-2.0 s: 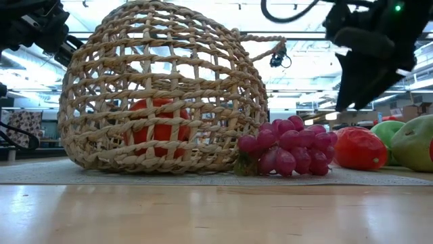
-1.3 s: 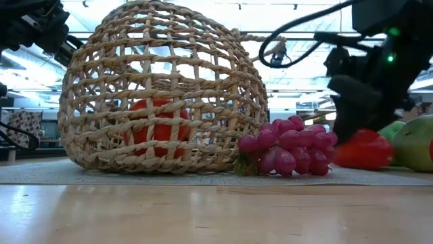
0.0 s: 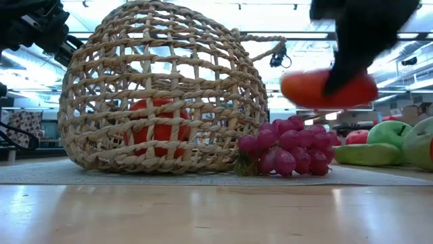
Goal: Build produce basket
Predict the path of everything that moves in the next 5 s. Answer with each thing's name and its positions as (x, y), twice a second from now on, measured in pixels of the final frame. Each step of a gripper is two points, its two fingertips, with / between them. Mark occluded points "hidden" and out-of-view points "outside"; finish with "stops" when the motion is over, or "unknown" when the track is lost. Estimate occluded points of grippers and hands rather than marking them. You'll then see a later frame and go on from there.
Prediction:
red-orange mango: (329, 89) hidden hidden hidden hidden hidden hidden hidden hidden (179, 1) (169, 51)
robot's right gripper: (326, 94)/(327, 97) outside outside outside outside outside outside outside outside outside/(177, 9) (162, 48)/(169, 60)

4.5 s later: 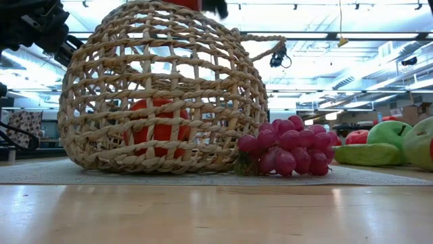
red-orange mango: (179, 1) (169, 51) (158, 63) (161, 99) (150, 118) (141, 133) stops
robot's right gripper: outside/(177, 9) (162, 48)/(169, 60) (155, 65)/(162, 68) (156, 100)/(162, 100) (160, 101)/(167, 100) (161, 34)/(178, 36) outside (296, 14)/(297, 29) (358, 79)/(355, 83) (354, 124)/(362, 119) (344, 138)/(354, 136)

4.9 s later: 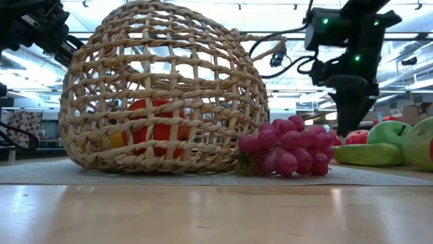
green cucumber: (367, 155) (369, 155) (369, 155) (364, 147) (342, 102) (309, 54) (271, 10) hidden hidden hidden hidden
robot's right gripper: (343, 133)/(353, 131) (353, 158)/(363, 151) (352, 157)/(361, 153) (349, 154)/(354, 153) (330, 106)/(336, 103) (297, 43)/(306, 46) outside/(266, 3) outside outside outside outside

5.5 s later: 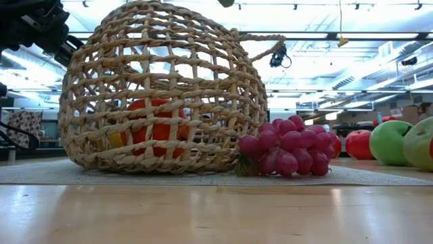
green cucumber: (226, 1) (227, 1) (231, 1) (225, 1) (216, 1) hidden (202, 12) (171, 62) (165, 90) (170, 100) (177, 124)
robot's right gripper: outside outside outside outside outside outside outside/(201, 6) (158, 51)/(168, 62) (153, 91)/(160, 94) (150, 112)/(157, 111) (150, 109)/(159, 108)

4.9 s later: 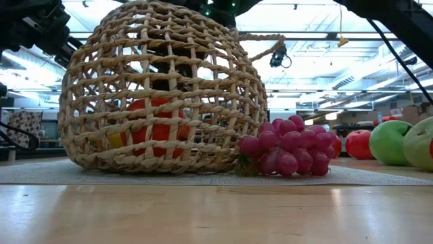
green cucumber: (169, 119) (206, 146) stops
red-yellow apple: (432, 150) (432, 150) (432, 150) (432, 150) (432, 150) (432, 150) hidden hidden hidden (417, 84) hidden
robot's right gripper: (150, 112)/(158, 111) (164, 66)/(175, 66) (212, 11)/(223, 15) outside (358, 5)/(338, 24) (430, 77)/(388, 80) outside outside outside (426, 117)/(409, 124) outside

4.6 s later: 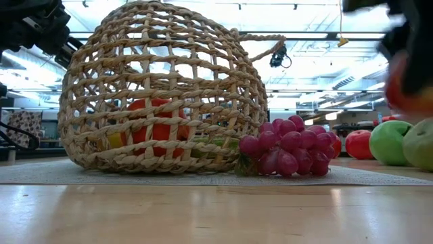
red-yellow apple: (417, 84) hidden hidden hidden hidden hidden hidden hidden hidden (189, 2) (181, 33)
robot's right gripper: (407, 94)/(391, 105) outside outside outside outside outside outside outside outside outside/(193, 5) (163, 29)/(177, 50)

